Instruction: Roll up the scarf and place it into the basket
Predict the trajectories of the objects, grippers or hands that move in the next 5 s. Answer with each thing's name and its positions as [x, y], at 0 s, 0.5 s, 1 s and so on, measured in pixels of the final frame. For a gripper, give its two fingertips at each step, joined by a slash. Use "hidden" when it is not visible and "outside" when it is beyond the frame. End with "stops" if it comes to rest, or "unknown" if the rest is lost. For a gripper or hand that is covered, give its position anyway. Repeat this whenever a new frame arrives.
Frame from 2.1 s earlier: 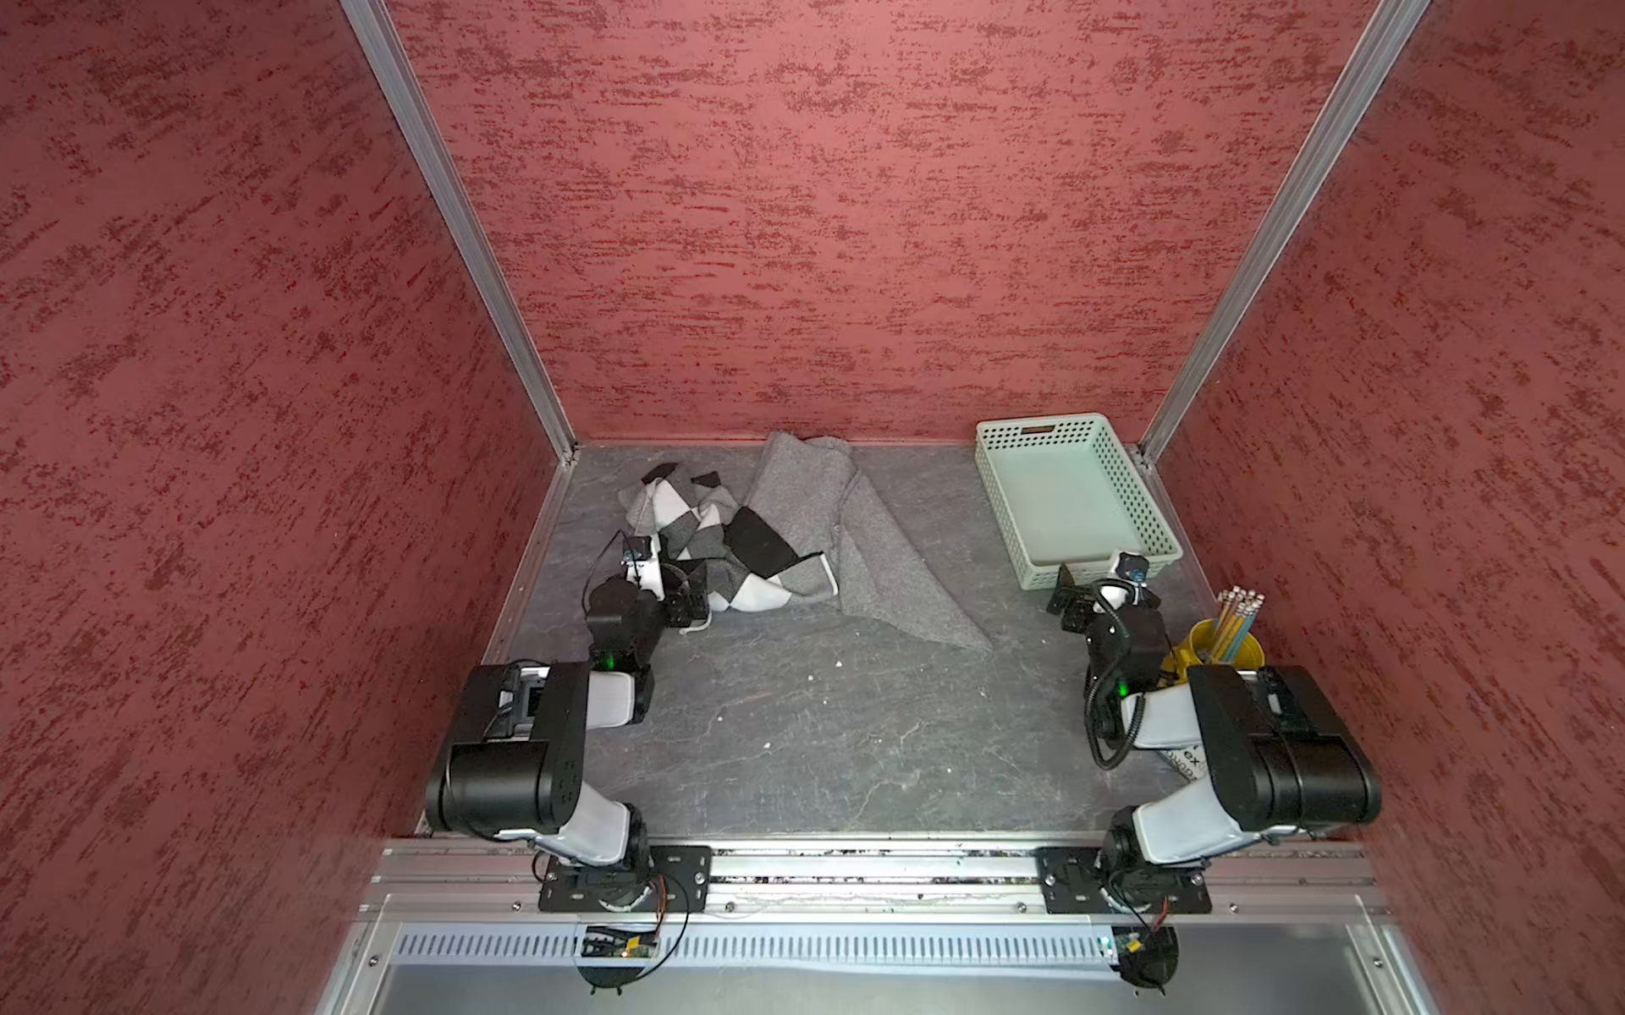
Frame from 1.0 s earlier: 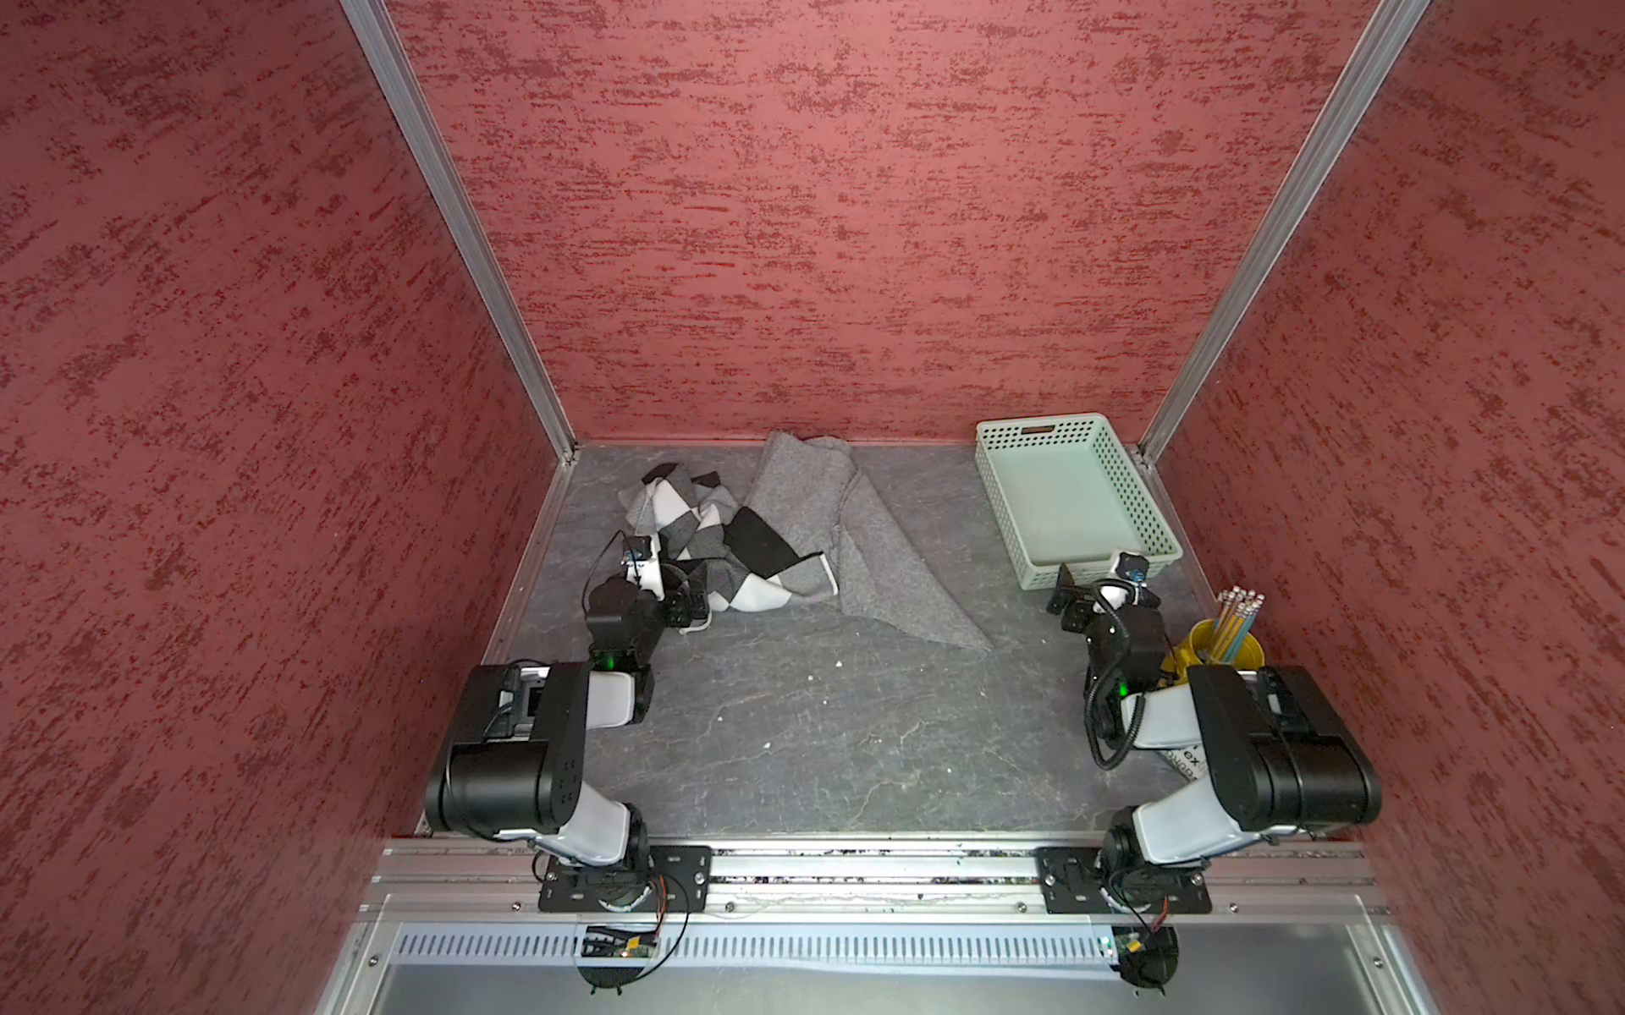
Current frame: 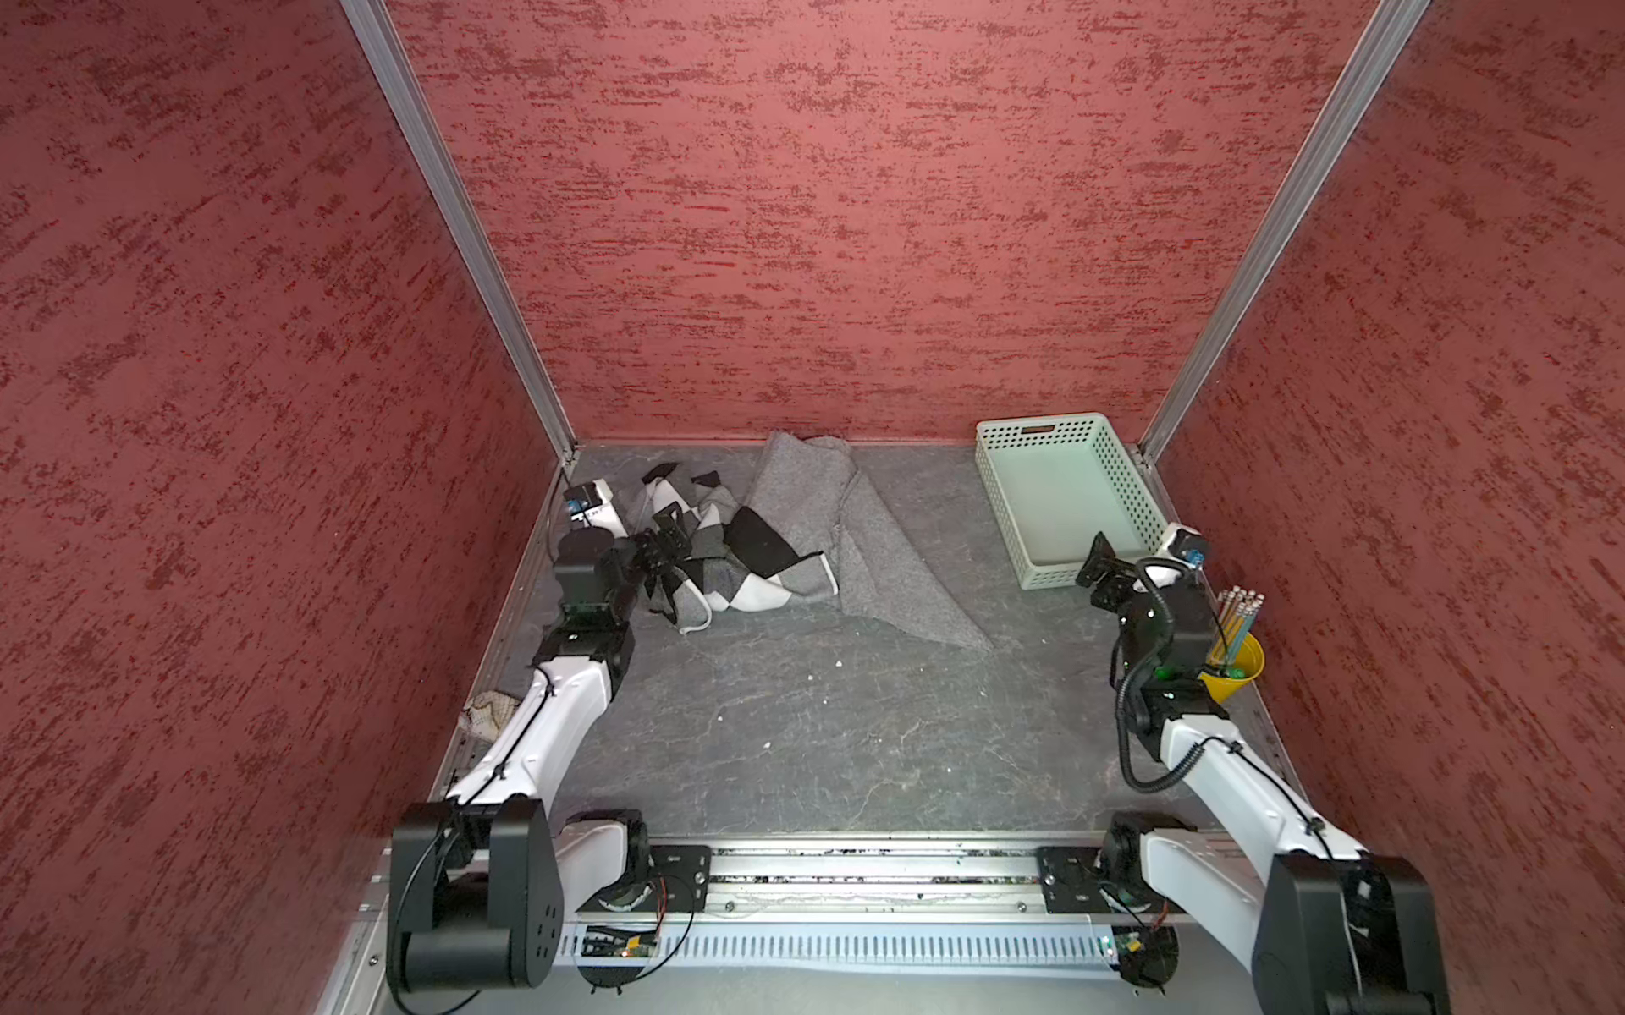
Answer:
plain grey scarf: [851, 538] [851, 538] [851, 538] [847, 538] [840, 538] [842, 537] [845, 535] [858, 539] [888, 565] [897, 581] [866, 598]
black, white and grey checkered scarf: [719, 546] [719, 546] [719, 546] [686, 532] [663, 529] stops
robot's left gripper: [622, 528]/[678, 508] [651, 597]/[693, 559] [683, 591]/[715, 559] [640, 563]/[644, 559] [612, 564]/[645, 524] [626, 551]/[671, 511] [682, 540]/[730, 511] [701, 528]/[739, 511] [726, 531]/[759, 521] [766, 543]/[768, 542] [676, 503]/[677, 502]
robot's right gripper: [1099, 536]/[1162, 558] [1004, 553]/[1065, 562] [884, 556]/[938, 554] [840, 551]/[883, 551] [836, 573]/[875, 572] [849, 577]/[868, 576] [880, 537]/[881, 537] [944, 528]/[945, 528] [991, 571]/[992, 572] [1007, 586]/[1008, 586] [1015, 609]/[1016, 609]

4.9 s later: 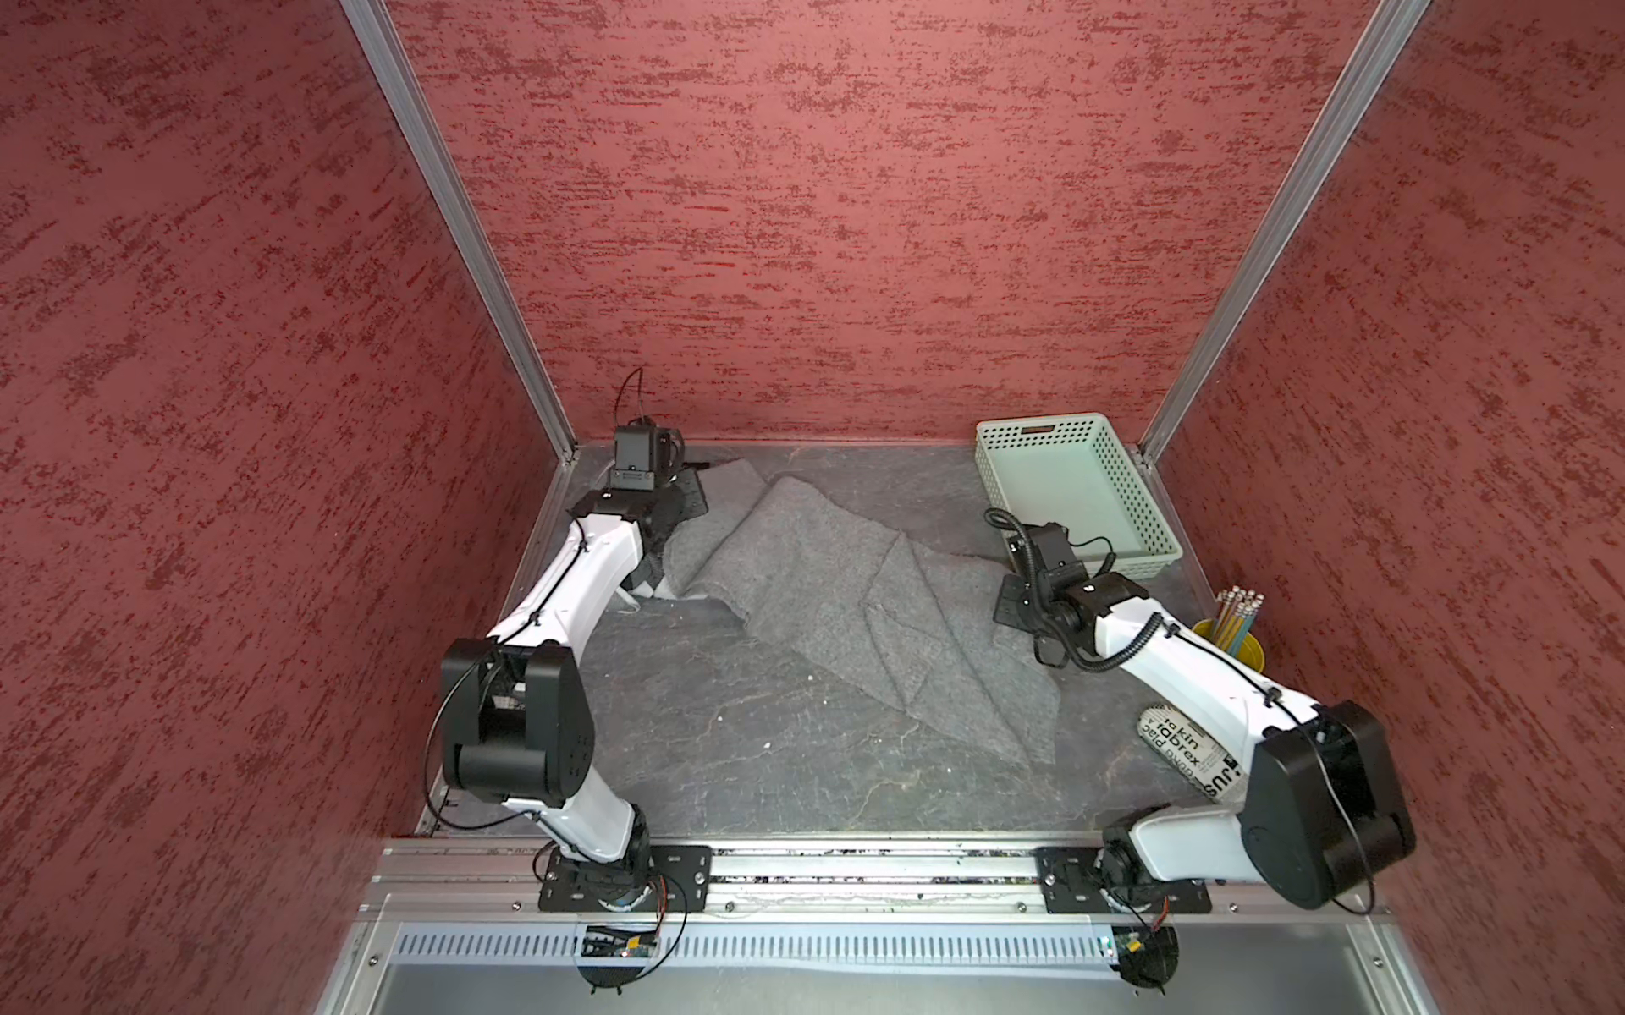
plain grey scarf: [868, 599] [854, 595] [835, 591] stops
robot's left gripper: [685, 495]/[686, 495] [618, 513]/[619, 513] [567, 466]/[569, 465] [586, 468]/[638, 443] [600, 516]/[656, 488] [585, 527]/[639, 495] [586, 530]/[639, 498] [586, 529]/[639, 497] [586, 528]/[639, 496] [582, 525]/[635, 492] [541, 518]/[591, 480]
robot's right gripper: [1017, 606]/[1018, 607] [1021, 600]/[1021, 600] [1021, 592]/[1042, 596] [1036, 582]/[1082, 590] [962, 605]/[993, 612] [914, 631]/[935, 636] [908, 637]/[925, 641] [909, 640]/[928, 644] [926, 642]/[926, 642] [1015, 609]/[1015, 609] [1083, 625]/[1084, 625]

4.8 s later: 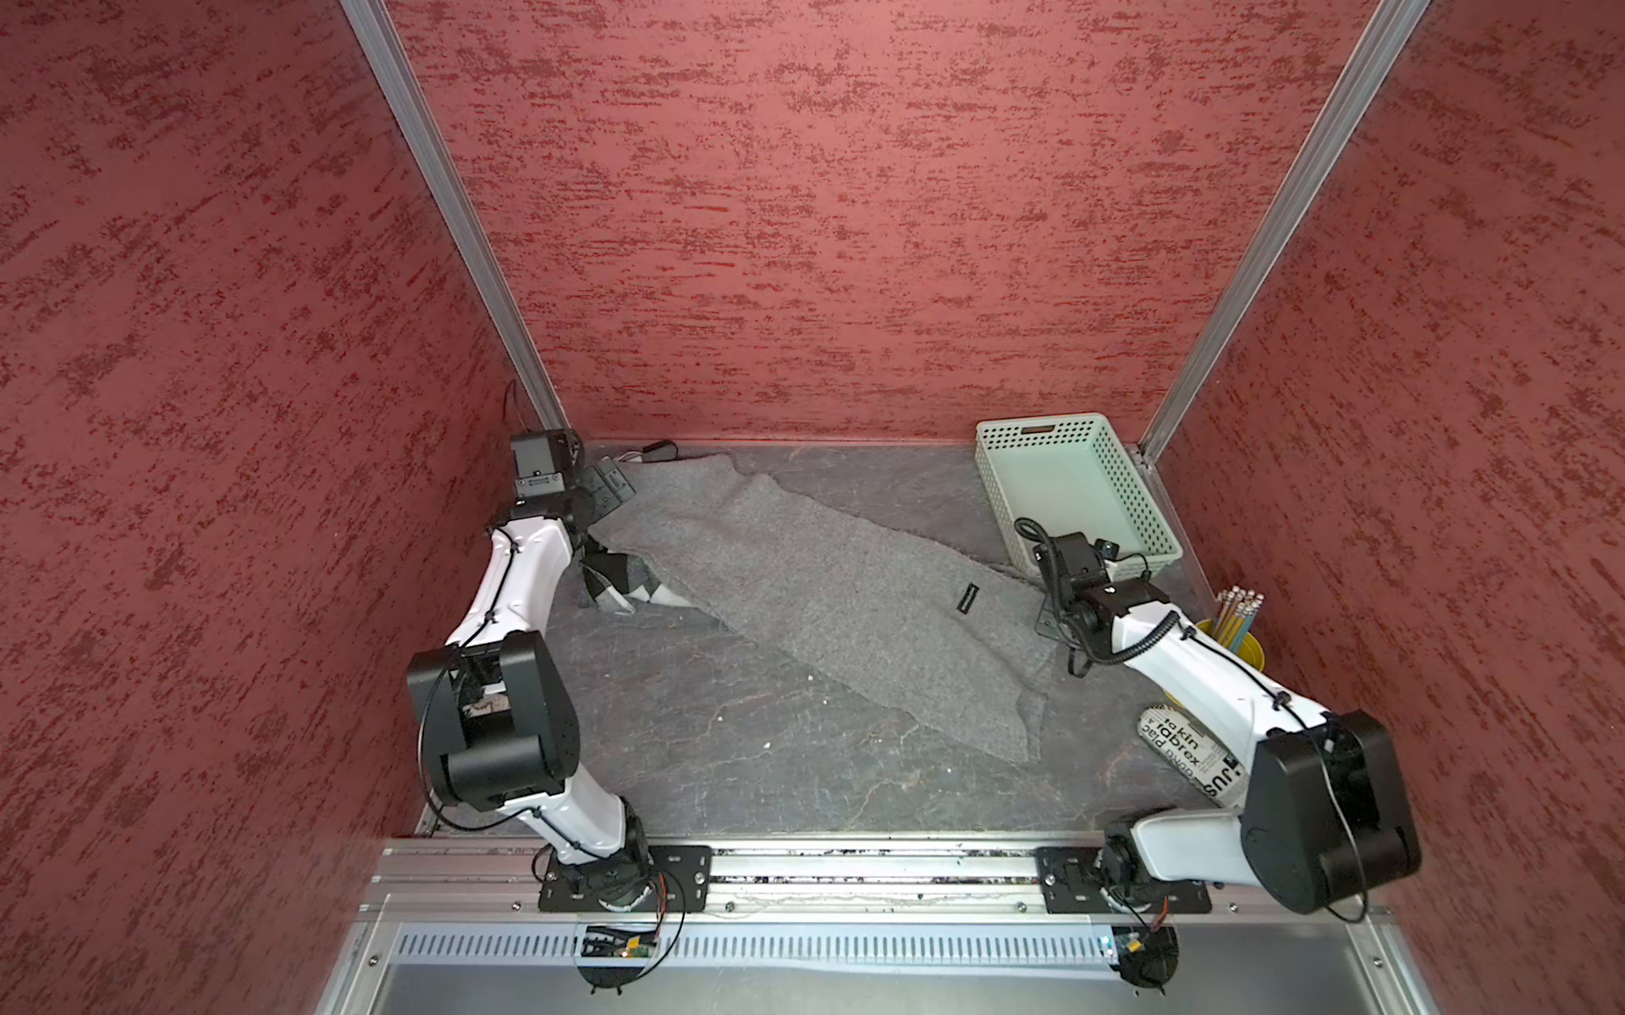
plain grey scarf: [833, 591] [833, 591] [833, 591] [833, 591] [833, 591] [835, 591] [886, 612] [903, 625] stops
robot's left gripper: [564, 516]/[617, 481] [526, 537]/[566, 495] [569, 501]/[603, 466] [545, 506]/[582, 468] [555, 516]/[590, 476] [595, 475]/[596, 474] [827, 465]/[829, 465] [893, 656]/[895, 656] stops
robot's right gripper: [1074, 625]/[1074, 625] [1054, 613]/[1101, 628] [1037, 581]/[1087, 599] [1031, 576]/[1081, 595] [1031, 573]/[1080, 592] [1032, 571]/[1081, 590] [1041, 561]/[1091, 581] [1007, 562]/[1047, 575] [945, 557]/[978, 567] [940, 561]/[971, 570] [945, 553]/[951, 554]

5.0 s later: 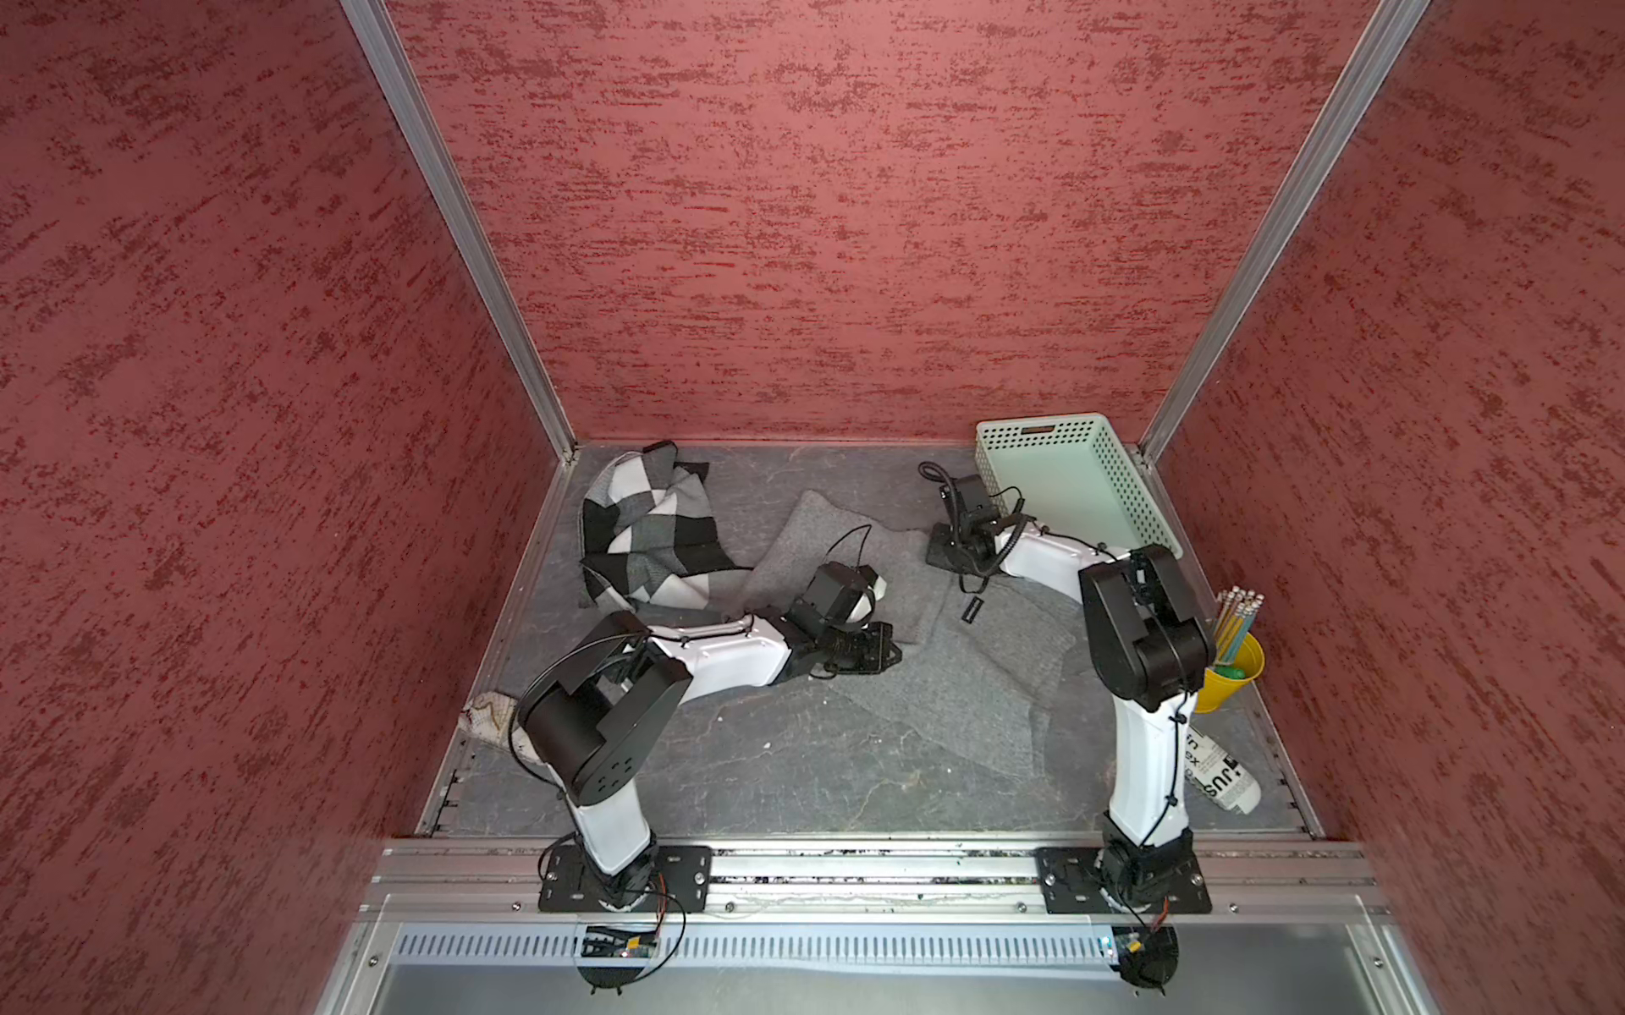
plain grey scarf: [904, 627] [920, 622] [944, 646] [956, 656] [966, 660] [975, 667] [978, 670] [978, 670] [952, 677] [894, 660] [883, 611]
robot's left gripper: [899, 658]/[901, 658] [936, 643]/[938, 643] [1013, 687]/[1014, 689] [1046, 723]/[1048, 724] [1062, 716]/[1064, 718] [1099, 742]/[1101, 744] [1043, 708]/[1086, 746] [852, 576]/[904, 578] [859, 638]/[860, 638] [762, 676]/[764, 675] [795, 689]/[803, 687]
robot's right gripper: [946, 552]/[948, 553] [973, 502]/[974, 502] [1055, 563]/[1055, 563] [1074, 581]/[1074, 581] [1077, 575]/[1077, 575] [1107, 592]/[1107, 593] [1086, 604]/[1115, 615] [1080, 588]/[1113, 603] [1027, 648]/[1056, 659] [926, 625]/[953, 629] [859, 533]/[886, 532]

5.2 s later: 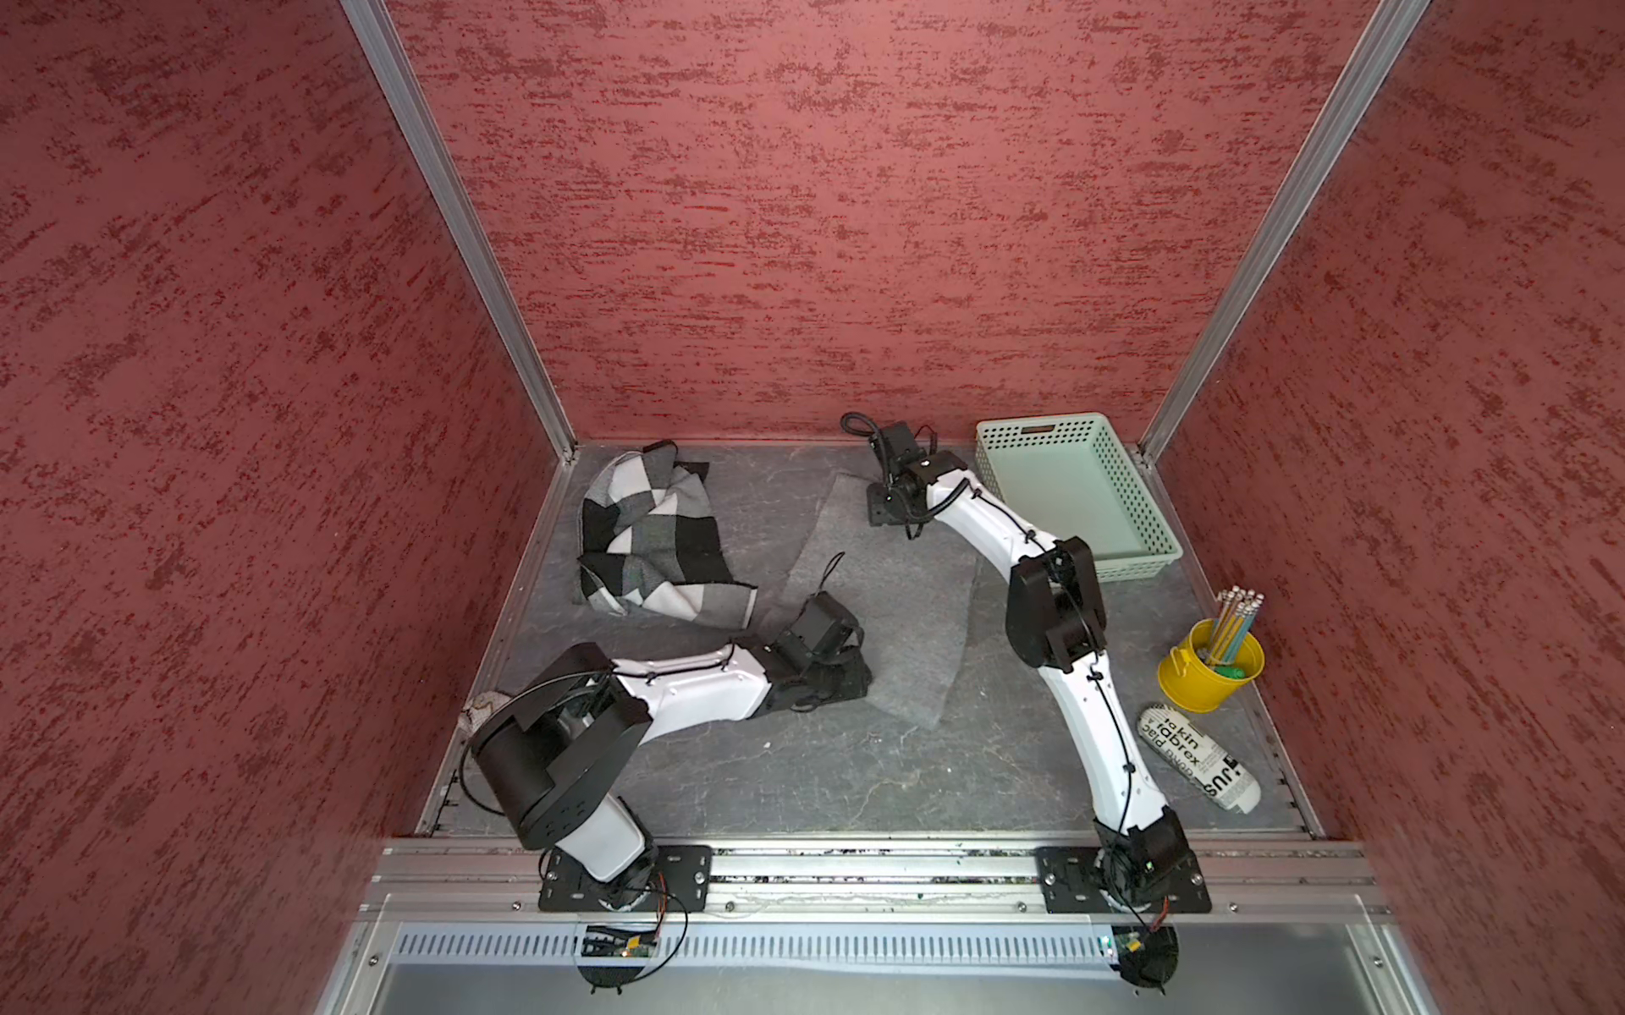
plain grey scarf: [889, 591] [896, 586] [896, 586] [896, 586] [902, 613] [906, 621] [906, 622] [906, 621] [904, 615] [900, 617] [888, 600]
robot's left gripper: [846, 683]/[869, 679] [796, 621]/[848, 612] [779, 646]/[832, 639] [783, 652]/[797, 648] [776, 687]/[801, 682] [840, 646]/[858, 694] [840, 708]/[840, 758] [825, 685]/[825, 691] [790, 671]/[790, 673] stops
robot's right gripper: [879, 511]/[908, 509] [949, 556]/[983, 557] [929, 643]/[958, 645] [911, 684]/[937, 685] [925, 725]/[955, 721] [938, 715]/[969, 709] [948, 723]/[981, 720] [938, 721]/[970, 715] [886, 724]/[919, 702] [864, 756]/[896, 721] [888, 711]/[891, 709]

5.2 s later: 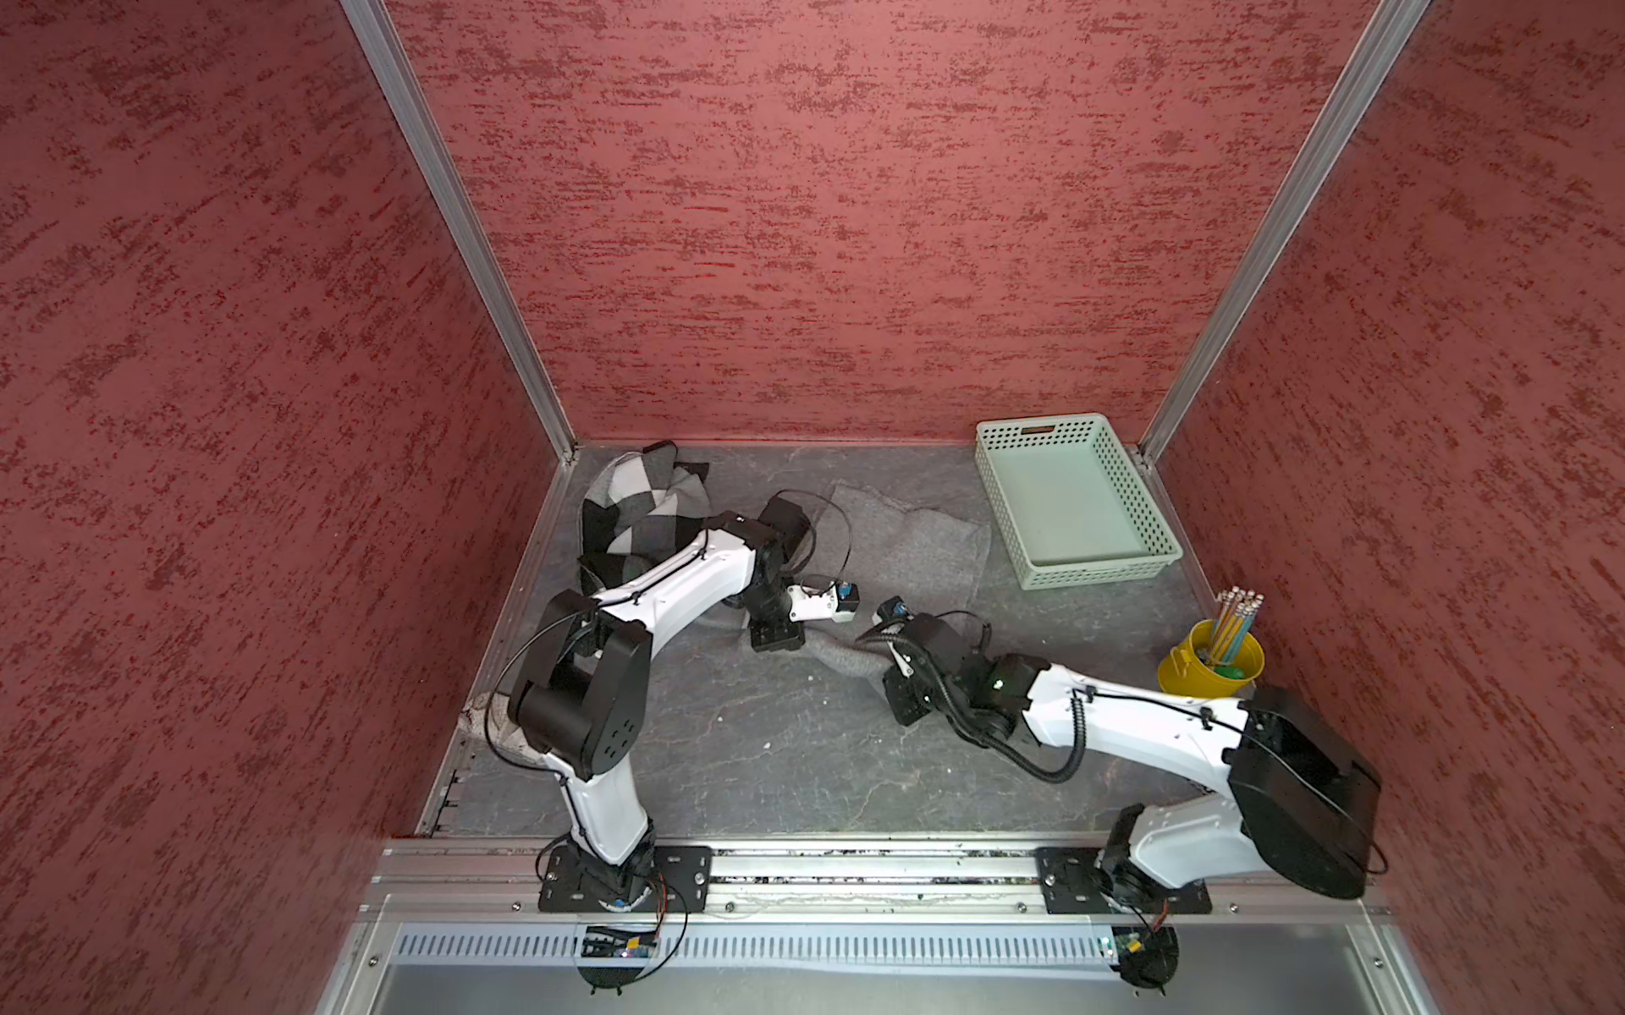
plain grey scarf: [884, 594] [866, 581] [862, 606] [858, 629] [856, 620] [856, 614] [856, 614] [856, 613] [863, 604] [891, 594] [899, 586]
robot's left gripper: [795, 646]/[795, 649] [796, 634]/[796, 636] [787, 680]/[788, 682] [792, 673]/[792, 674] [793, 671]/[793, 673] [787, 651]/[792, 674] [734, 576]/[783, 612] [710, 685]/[771, 675] [748, 645]/[761, 639] [787, 579]/[790, 578] [791, 586]/[794, 585]
robot's right gripper: [886, 680]/[888, 678] [891, 663]/[893, 662] [895, 704]/[896, 703] [891, 670]/[911, 661] [861, 671]/[879, 660] [867, 692]/[887, 683] [864, 685]/[885, 678] [859, 681]/[880, 677] [854, 673]/[876, 671] [855, 655]/[888, 643] [851, 674]/[892, 641]

